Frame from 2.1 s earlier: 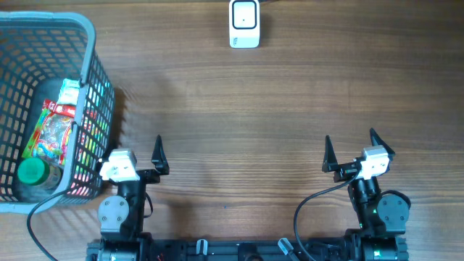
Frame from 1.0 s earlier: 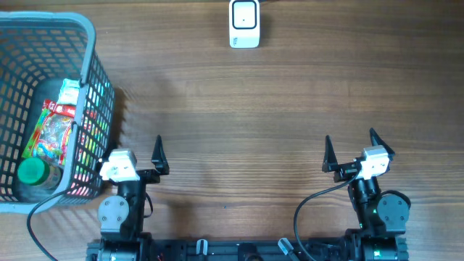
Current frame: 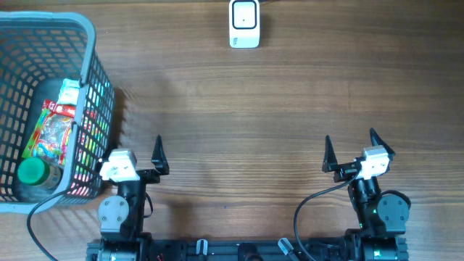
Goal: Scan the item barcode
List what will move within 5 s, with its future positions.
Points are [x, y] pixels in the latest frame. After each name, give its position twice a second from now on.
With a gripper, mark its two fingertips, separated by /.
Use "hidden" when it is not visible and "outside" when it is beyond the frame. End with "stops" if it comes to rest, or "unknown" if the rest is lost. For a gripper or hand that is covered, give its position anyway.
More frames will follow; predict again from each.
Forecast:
robot's left gripper: [120, 140]/[158, 137] [120, 140]/[158, 137] [120, 140]/[158, 137] [120, 140]/[158, 137] [137, 135]/[175, 142] [131, 126]/[171, 134] [124, 111]/[167, 114] [25, 132]/[59, 93] [36, 145]/[44, 106] [58, 141]/[67, 107] [69, 137]/[69, 135]

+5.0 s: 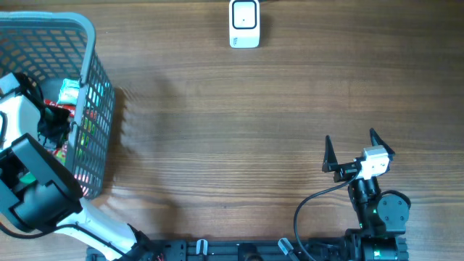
green Haribo candy bag: [59, 136] [51, 98] [95, 66] [243, 114] [281, 131] [278, 133] [275, 132] [272, 131] stops
robot's left gripper: [69, 137]/[69, 135] [30, 91]/[30, 91] [107, 56]/[107, 56] [251, 119]/[251, 119] [265, 118]/[297, 130] [282, 128]/[282, 128] [268, 133]/[273, 134] [148, 64]/[196, 59] [28, 182]/[14, 137] [23, 178]/[12, 139] [31, 192]/[23, 158]

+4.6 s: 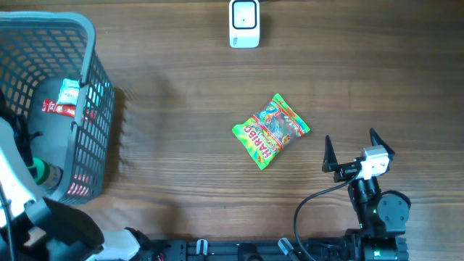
green-lidded jar: [39, 173] [39, 173] [39, 173] [39, 173] [32, 165] [80, 129] [180, 105] hidden hidden [217, 116] [217, 116]
robot's left gripper: [27, 180]/[19, 142] [34, 192]/[26, 157] [42, 188]/[37, 155] [50, 187]/[49, 168] [41, 177]/[40, 158] [28, 108]/[23, 79] [167, 99]/[184, 80] [218, 121]/[232, 109] [202, 132]/[229, 115] [51, 97]/[71, 51] [50, 109]/[50, 109]

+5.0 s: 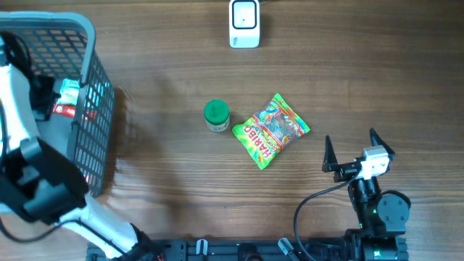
long red stick sachet: [69, 110] [69, 110] [70, 111] [69, 116] [73, 117] [74, 117] [73, 118] [75, 120] [77, 121] [78, 123] [69, 110]
robot's left gripper: [50, 109]/[50, 109] [71, 114]/[79, 100] [63, 118]/[84, 102] [76, 111]/[76, 111] [32, 81]/[32, 81] [50, 128]/[82, 107] [78, 124]/[96, 118] [71, 107]/[71, 107] [61, 119]/[96, 111] [79, 116]/[102, 120] [73, 100]/[73, 100]

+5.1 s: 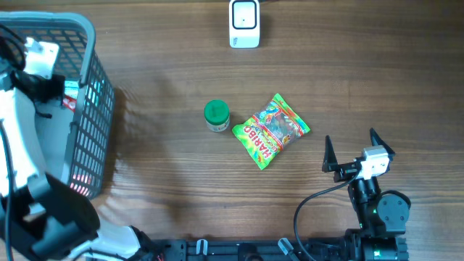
long red stick sachet: [61, 99] [84, 54] [179, 122] [195, 137] [205, 146] stops
small red and white pack: [79, 184] [79, 184] hidden hidden [79, 184] [79, 184] [79, 184] [79, 184] [108, 139] [156, 102] [179, 144]
robot's left gripper: [58, 86]/[59, 86] [85, 49]/[85, 49] [182, 116]/[182, 116] [187, 134]/[199, 137] [171, 105]/[208, 115] [19, 100]/[38, 57] [72, 163]/[80, 136] [74, 183]/[79, 166] [23, 134]/[23, 134] [150, 84]/[150, 84] [164, 156]/[185, 138]

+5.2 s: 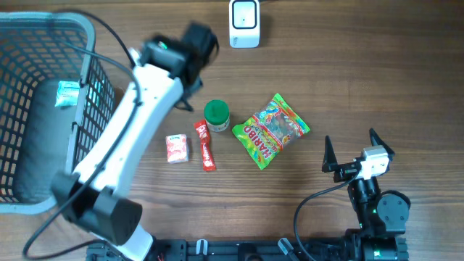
light teal packet: [80, 94] [80, 94] [80, 94] [80, 94] [80, 94] [71, 92] [45, 98] [75, 145] [75, 145] [105, 136] [181, 113]
robot's left gripper: [149, 121]/[179, 97] [13, 85]/[23, 31] outside [14, 83]/[25, 39] [67, 114]/[76, 81] [78, 101]/[79, 98] [42, 54]/[42, 54] [6, 114]/[7, 64] [59, 157]/[65, 121] [75, 149]/[76, 148] [133, 49]/[136, 46]

